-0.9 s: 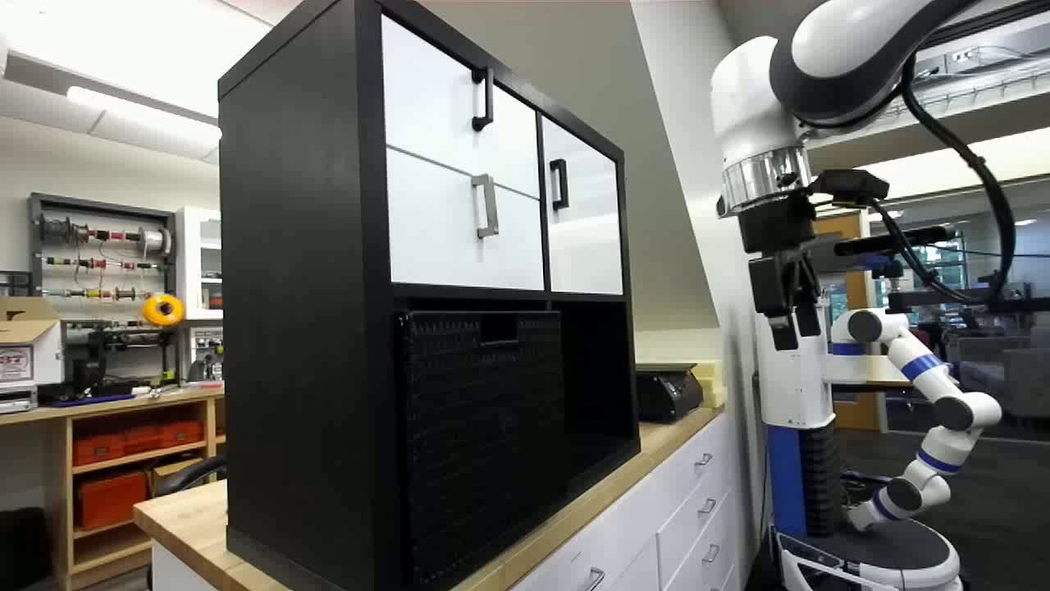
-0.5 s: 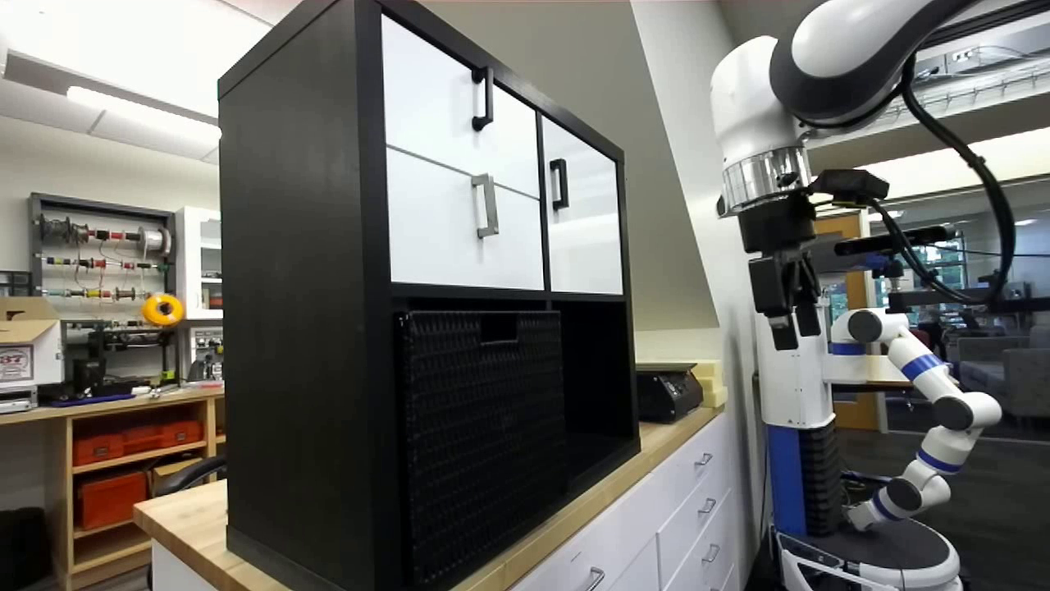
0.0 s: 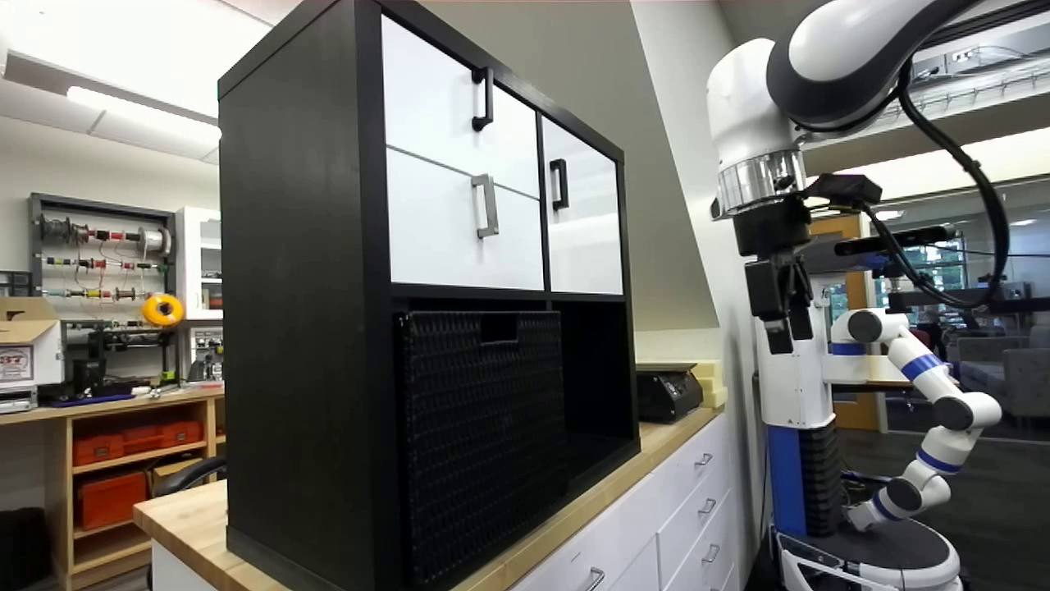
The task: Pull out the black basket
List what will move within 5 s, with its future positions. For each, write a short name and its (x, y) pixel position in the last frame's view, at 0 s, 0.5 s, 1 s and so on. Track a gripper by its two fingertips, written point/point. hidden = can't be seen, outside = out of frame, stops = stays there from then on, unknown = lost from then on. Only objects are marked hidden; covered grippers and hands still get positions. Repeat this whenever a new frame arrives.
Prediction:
gripper: (802, 340)/(783, 353) (737, 356)/(729, 370) (665, 356)/(670, 372) (602, 339)/(617, 359) (598, 337)/(614, 359) (555, 337)/(574, 365) (499, 303)/(522, 339) (478, 297)/(499, 336) (464, 309)/(486, 349) (450, 322)/(467, 352) (449, 317)/(454, 326)

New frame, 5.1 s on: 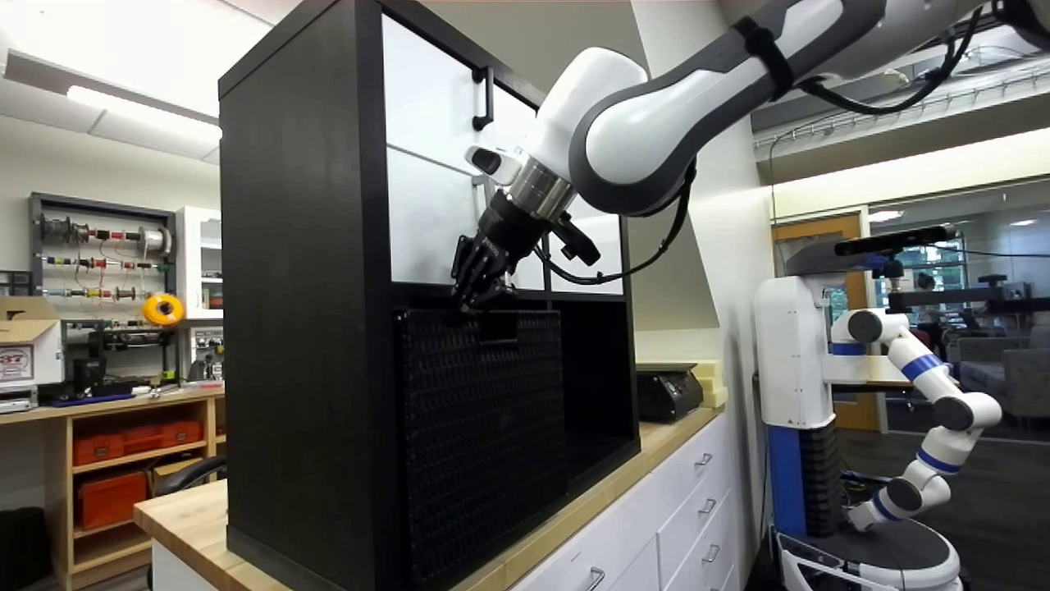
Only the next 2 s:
black woven basket: (479, 437) (494, 440) (508, 443) (527, 450) (532, 456)
gripper: (449, 318)/(453, 324) (462, 319)/(464, 322) (505, 312)/(508, 315) (557, 325)/(564, 329) (564, 288)/(601, 309)

